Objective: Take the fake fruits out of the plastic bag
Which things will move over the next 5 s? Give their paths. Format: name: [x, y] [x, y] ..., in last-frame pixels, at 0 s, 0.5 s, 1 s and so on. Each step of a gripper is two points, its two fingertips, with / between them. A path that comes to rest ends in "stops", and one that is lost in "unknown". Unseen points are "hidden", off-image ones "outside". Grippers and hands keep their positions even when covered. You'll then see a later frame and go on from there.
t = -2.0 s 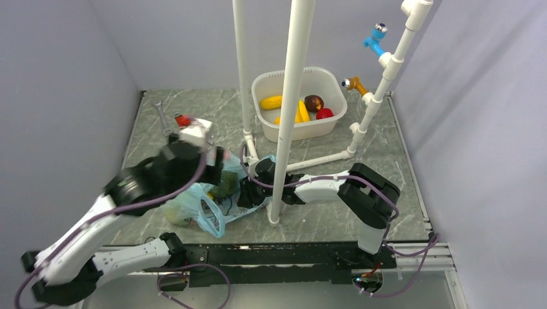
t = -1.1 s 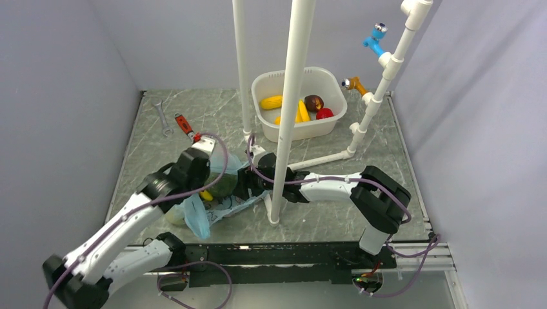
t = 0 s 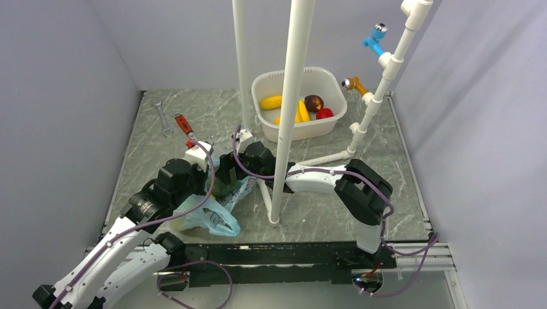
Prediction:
round green melon: [222, 184] [221, 184] [222, 182] [221, 181] [225, 187] [234, 194] [236, 194] [230, 191] [235, 196] [243, 198] [244, 195]
robot's left gripper: [208, 174]/[208, 174] [195, 169]/[195, 169] [197, 169]/[197, 169] [199, 170]/[199, 170] [189, 168]/[189, 168] [187, 168]/[187, 168] [187, 168]/[187, 168] [191, 169]/[191, 169] stops
robot's right gripper: [216, 174]/[235, 163] [243, 194]/[253, 188] [223, 187]/[232, 178] [209, 172]/[220, 163] [222, 185]/[232, 176] [229, 194]/[238, 185] [245, 203]/[257, 194] [220, 187]/[232, 176] [219, 189]/[232, 177] [234, 181]/[249, 172] [238, 178]/[251, 173]

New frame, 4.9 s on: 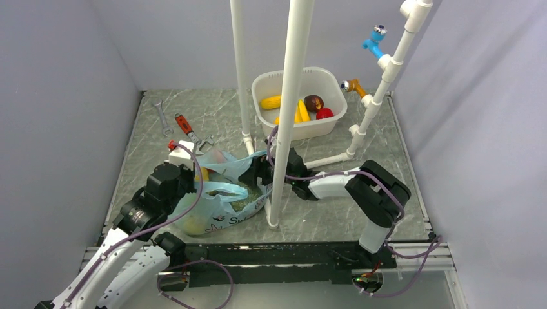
round green melon: [244, 196] [240, 191] [238, 190] [235, 190] [235, 190] [234, 190] [228, 186] [232, 186] [236, 188] [237, 189] [238, 192]
robot's left gripper: [193, 169]/[193, 169] [193, 168]/[193, 168] [187, 168]/[206, 173] [215, 164]/[233, 182] [232, 189]/[248, 213] [219, 203]/[220, 203] [205, 216]/[205, 216] [215, 229]/[215, 229] [205, 228]/[205, 228] [202, 228]/[202, 228] [201, 227]/[201, 227]
robot's right gripper: [239, 178]/[252, 173] [237, 174]/[251, 166] [230, 187]/[241, 176] [230, 192]/[240, 182] [230, 191]/[240, 182] [229, 191]/[239, 181] [219, 189]/[227, 181] [232, 186]/[242, 178] [241, 182]/[252, 177] [245, 189]/[257, 182] [247, 197]/[261, 187]

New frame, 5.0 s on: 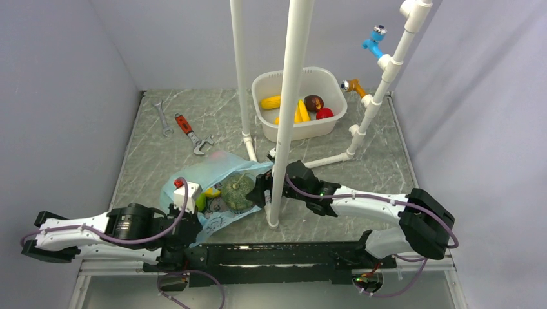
round green melon: [238, 192] [239, 192] [239, 191] [236, 186] [237, 184] [227, 201] [228, 205] [232, 206] stops
robot's left gripper: [201, 227]/[201, 227] [203, 227]/[203, 227] [212, 225]/[212, 225] [212, 221]/[212, 221] [213, 206]/[213, 206] [207, 196]/[207, 196] [204, 186]/[204, 186] [203, 207]/[209, 210] [200, 177]/[221, 195] [229, 157]/[251, 173] [228, 152]/[235, 154]
robot's right gripper: [246, 196]/[260, 186] [243, 180]/[253, 175] [242, 181]/[242, 181] [237, 179]/[238, 179] [238, 171]/[238, 171] [227, 199]/[227, 199] [236, 201]/[236, 201] [240, 197]/[240, 197] [241, 198]/[241, 198] [241, 197]/[242, 196] [239, 202]/[239, 202]

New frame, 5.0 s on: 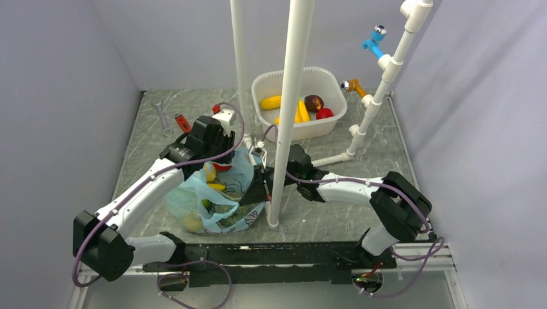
round green melon: [232, 210] [238, 197] [238, 187] [259, 136] [281, 102] [291, 96] [298, 87] [295, 94] [287, 108] stops
robot's left gripper: [227, 152]/[234, 154] [210, 158]/[234, 165] [190, 163]/[214, 174] [201, 186]/[221, 200] [208, 190]/[229, 208] [213, 187]/[233, 208] [222, 193]/[239, 217] [208, 195]/[213, 199] [221, 209]/[221, 209] [226, 213]/[226, 213] [232, 212]/[232, 212]
robot's right gripper: [239, 203]/[239, 203] [236, 184]/[236, 184] [242, 168]/[242, 167] [271, 107]/[271, 106] [293, 75]/[294, 75] [293, 74]/[293, 74] [300, 63]/[301, 63] [288, 62]/[300, 62] [289, 110]/[305, 110] [261, 162]/[266, 151] [231, 189]/[236, 184]

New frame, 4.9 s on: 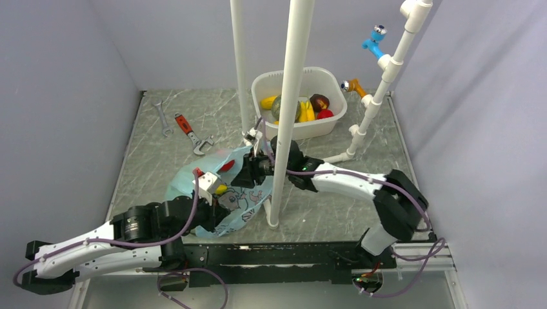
yellow banana: [211, 189] hidden hidden hidden [209, 190] [209, 190] hidden hidden [215, 184] [221, 178] [224, 176]
robot's left gripper: [230, 211]/[230, 211] [234, 213]/[234, 213] [232, 216]/[232, 216] [231, 216]/[231, 216] [220, 211]/[220, 211] [218, 212]/[218, 212] [214, 218]/[214, 218] [217, 218]/[217, 218] [211, 208]/[211, 208] [204, 205]/[204, 205] [206, 187]/[206, 187]
robot's right gripper: [231, 184]/[235, 179] [229, 199]/[241, 187] [217, 190]/[231, 181] [212, 184]/[219, 181] [221, 183]/[221, 183] [226, 179]/[229, 178] [213, 195]/[223, 176] [210, 201]/[213, 190] [222, 197]/[224, 191] [232, 179]/[236, 174] [233, 186]/[236, 180]

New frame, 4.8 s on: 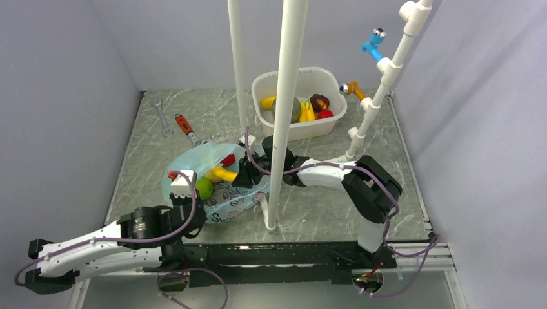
yellow banana: [224, 174] [223, 179] [223, 182] [228, 148] hidden hidden hidden [312, 111] stops
robot's left gripper: [203, 200]/[203, 200] [200, 172]/[200, 172] [198, 171]/[198, 171] [206, 183]/[206, 183] [210, 183]/[210, 183] [206, 181]/[206, 181] [207, 181]/[207, 181] stops
robot's right gripper: [232, 184]/[236, 178] [235, 191]/[237, 186] [239, 195]/[239, 188] [238, 166]/[239, 162] [271, 115]/[278, 116] [292, 102]/[301, 102] [287, 110]/[309, 107] [280, 142]/[298, 136] [247, 171]/[254, 160] [225, 174]/[232, 168] [213, 158]/[230, 146]

